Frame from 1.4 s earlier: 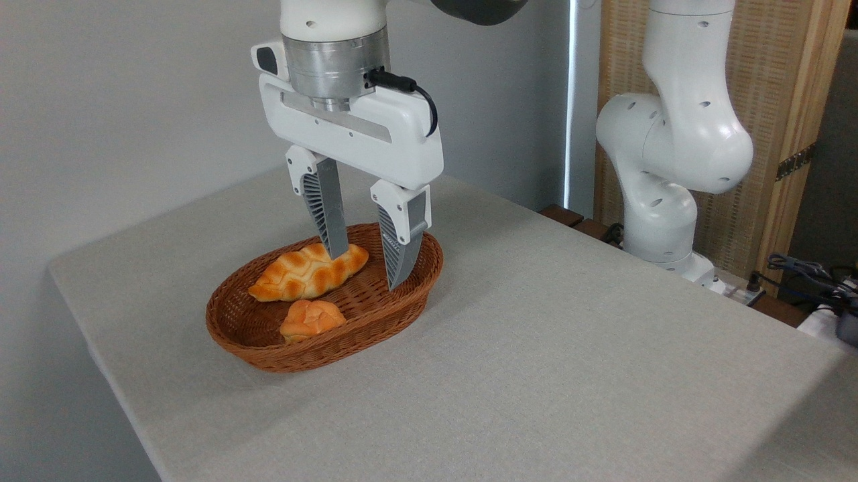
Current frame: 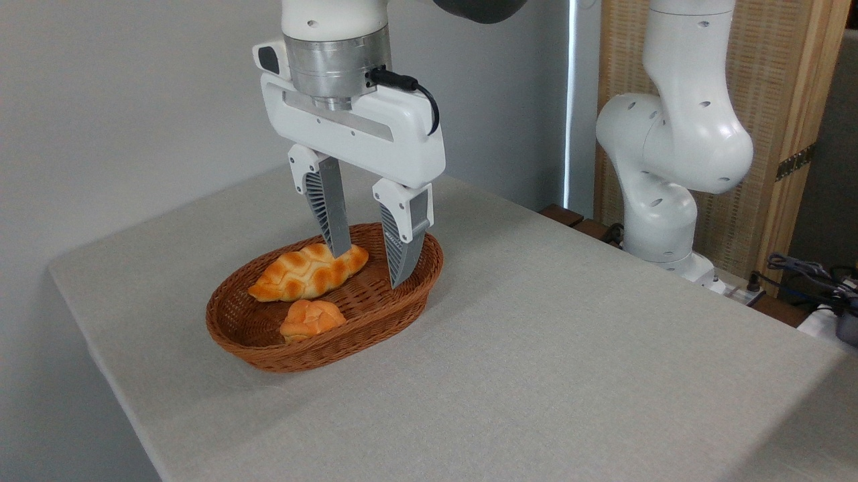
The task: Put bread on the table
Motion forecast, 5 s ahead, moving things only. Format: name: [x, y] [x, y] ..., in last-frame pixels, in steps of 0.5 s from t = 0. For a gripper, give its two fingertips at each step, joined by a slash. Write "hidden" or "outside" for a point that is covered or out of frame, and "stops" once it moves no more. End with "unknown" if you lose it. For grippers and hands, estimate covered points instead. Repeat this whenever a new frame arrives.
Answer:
robot gripper: [341, 256]/[395, 288] [341, 256]/[395, 288] [341, 256]/[395, 288] [341, 256]/[396, 288] [337, 260]/[390, 291] [313, 276]/[357, 306] [308, 290]/[348, 319] [304, 304]/[338, 331] [305, 310]/[334, 333] [306, 312]/[331, 330] [297, 300]/[320, 318]

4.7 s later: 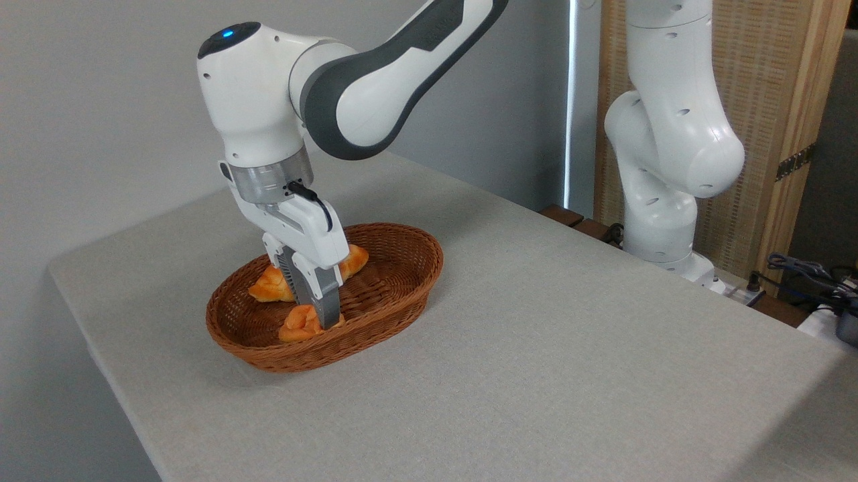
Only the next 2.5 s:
round orange bread roll: [310, 327] [295, 315] [286, 307] [338, 329] [345, 354] [333, 371]
robot gripper: [306, 311]/[330, 328] [291, 293]/[314, 311] [282, 284]/[306, 301] [327, 305]/[361, 323] [352, 305]/[406, 320] [341, 303]/[409, 321]

